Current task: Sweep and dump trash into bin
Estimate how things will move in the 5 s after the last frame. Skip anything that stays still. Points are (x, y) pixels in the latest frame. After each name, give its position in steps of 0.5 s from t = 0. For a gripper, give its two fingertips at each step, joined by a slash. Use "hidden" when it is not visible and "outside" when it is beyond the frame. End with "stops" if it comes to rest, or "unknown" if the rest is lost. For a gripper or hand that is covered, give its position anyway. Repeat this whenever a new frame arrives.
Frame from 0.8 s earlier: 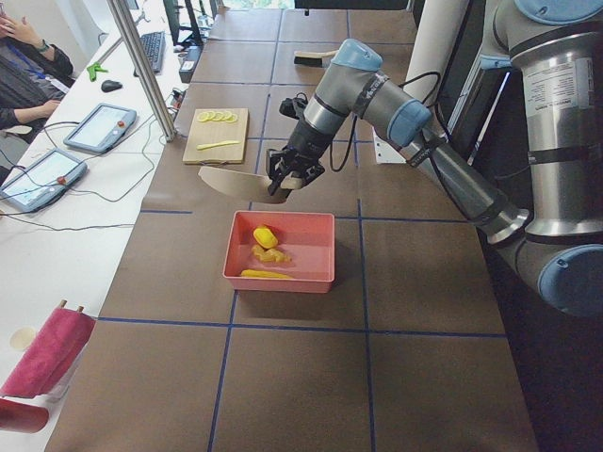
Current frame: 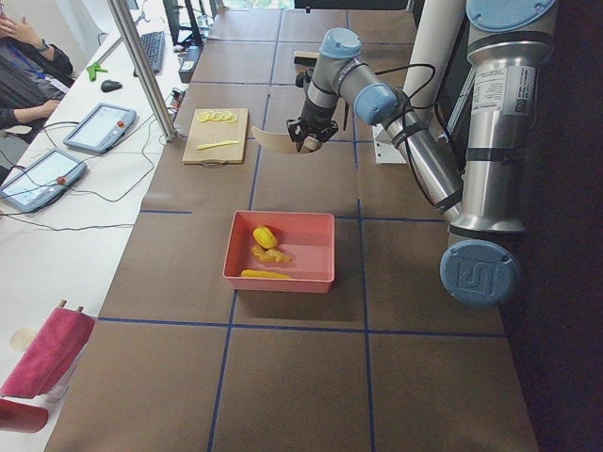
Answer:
beige dustpan: (283, 142) (291, 144) (300, 146) (304, 150) (307, 154) (308, 157) stops
robot's left gripper: (298, 151)/(308, 151) (306, 151)/(316, 151) (300, 162)/(309, 162) (305, 168)/(313, 168) (305, 170)/(313, 170) (302, 172)/(310, 172) (297, 172)/(315, 171) (300, 158)/(325, 155) (284, 177)/(310, 167) (247, 232)/(265, 211) (244, 284)/(252, 252)

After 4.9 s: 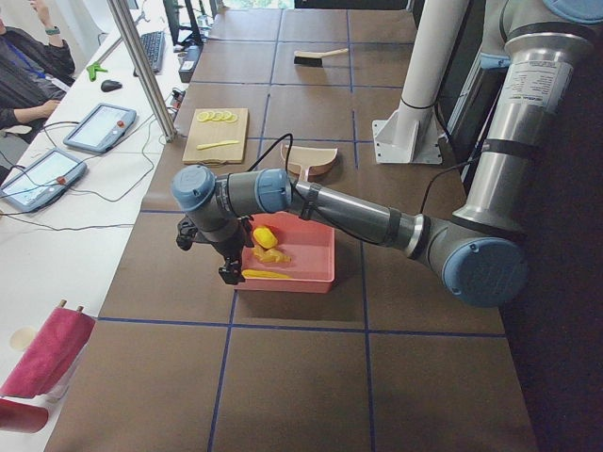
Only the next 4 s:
robot's left gripper: (243, 278)/(252, 247) (255, 307)/(261, 274) (266, 330)/(271, 296) (268, 342)/(274, 307) (264, 345)/(271, 311) stops

